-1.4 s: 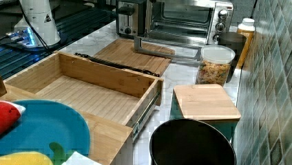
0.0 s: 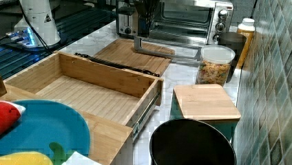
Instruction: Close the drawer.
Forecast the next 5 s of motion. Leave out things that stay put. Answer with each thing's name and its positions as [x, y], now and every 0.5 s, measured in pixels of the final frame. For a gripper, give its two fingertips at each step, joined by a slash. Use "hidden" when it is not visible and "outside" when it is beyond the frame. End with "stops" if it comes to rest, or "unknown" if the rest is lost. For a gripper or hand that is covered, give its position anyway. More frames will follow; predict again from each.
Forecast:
wooden drawer with black handle: [89, 94] [89, 94] [89, 94] [86, 97] [83, 99] [72, 110] [54, 126] [40, 139] stops
robot gripper: [143, 37]/[146, 36] [131, 53]/[133, 51] [118, 68]/[120, 66] [115, 70]/[117, 69] [112, 73]/[115, 71] [102, 82]/[104, 80] [86, 96]/[89, 94] [74, 107]/[77, 104] stops

